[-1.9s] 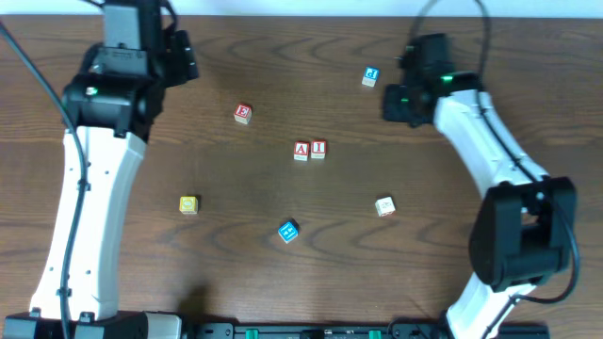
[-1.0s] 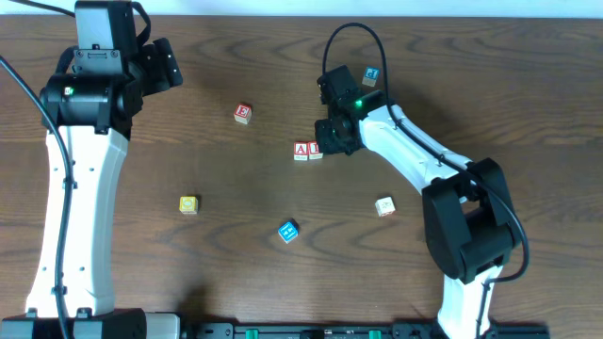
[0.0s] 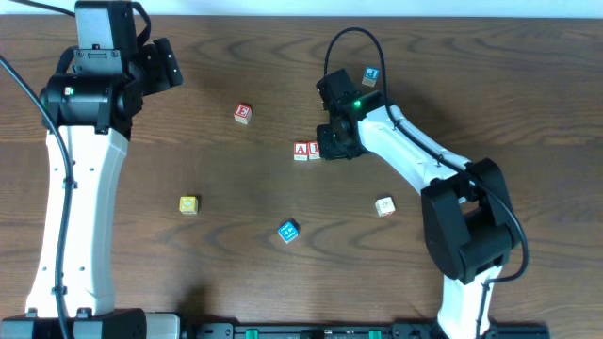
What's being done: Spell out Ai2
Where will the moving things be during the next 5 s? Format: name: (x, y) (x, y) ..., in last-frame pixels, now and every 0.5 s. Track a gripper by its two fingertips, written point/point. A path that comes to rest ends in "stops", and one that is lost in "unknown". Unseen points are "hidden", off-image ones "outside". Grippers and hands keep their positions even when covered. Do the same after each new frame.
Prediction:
robot's right gripper: (329, 152)/(339, 151) (327, 153)/(337, 152) (326, 150)/(336, 149) (326, 146)/(336, 146) (324, 146)/(337, 145) (322, 144)/(337, 143) (344, 122)/(344, 122) (352, 132)/(352, 132) (345, 145)/(345, 145) (338, 149)/(338, 149) (339, 151)/(339, 151)

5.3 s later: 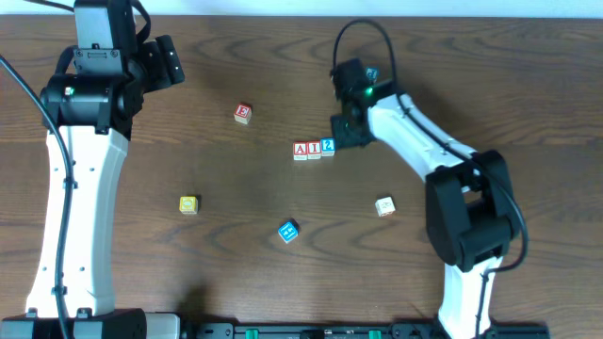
robot's left gripper: (110, 68)/(164, 54) (88, 28)/(154, 22) (67, 90)/(151, 91) (77, 239)/(146, 232) (86, 280)/(144, 272) (87, 284)/(144, 274) (122, 236)/(177, 230) (161, 231)/(207, 229) (167, 234)/(211, 233) stops
robot's right gripper: (352, 137)/(352, 137) (367, 39)/(409, 24) (397, 103)/(469, 75) (410, 219)/(470, 197) (412, 236)/(468, 215) (415, 252)/(470, 231) (415, 255)/(470, 234) (415, 255)/(470, 234) (415, 255)/(470, 234) (416, 256)/(471, 234) (423, 233)/(476, 228)

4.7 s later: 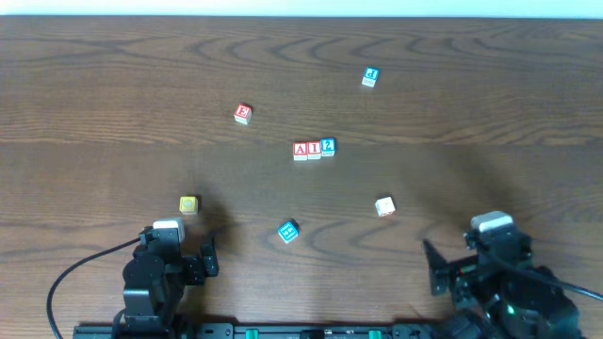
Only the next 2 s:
robot's right gripper: (425, 242)/(483, 225) (412, 241)/(461, 234) (405, 245)/(452, 238) (414, 242)/(462, 239) (414, 242)/(462, 239)

